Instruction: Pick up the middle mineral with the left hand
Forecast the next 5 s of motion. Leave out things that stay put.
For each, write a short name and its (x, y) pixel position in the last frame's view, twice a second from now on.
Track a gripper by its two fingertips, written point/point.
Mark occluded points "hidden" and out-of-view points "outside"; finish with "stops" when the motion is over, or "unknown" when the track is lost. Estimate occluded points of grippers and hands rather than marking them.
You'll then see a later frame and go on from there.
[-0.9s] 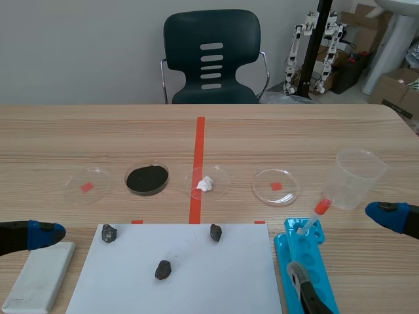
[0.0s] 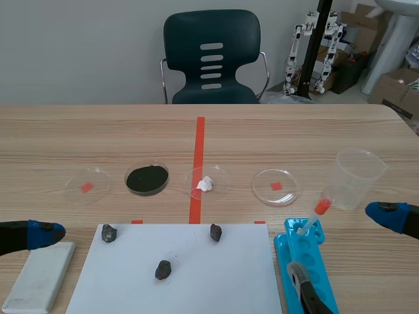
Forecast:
robot's left gripper: (59, 237)/(103, 313) (59, 238)/(103, 313) (70, 239)/(114, 307) (90, 210)/(147, 244) (111, 240)/(164, 265) (124, 250)/(175, 272) (127, 251)/(179, 271) (138, 251)/(193, 265) (140, 263)/(193, 275) (154, 264)/(177, 269) (162, 264)/(169, 265)

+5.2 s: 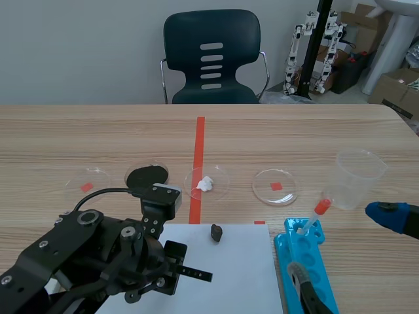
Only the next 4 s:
dark mineral rock: hidden hidden hidden (109, 220) (92, 219) stops
robot's left gripper: (161, 263)/(169, 265) (164, 216)/(172, 217) (156, 198)/(164, 202) (104, 216)/(111, 221) (89, 213)/(96, 218) stops

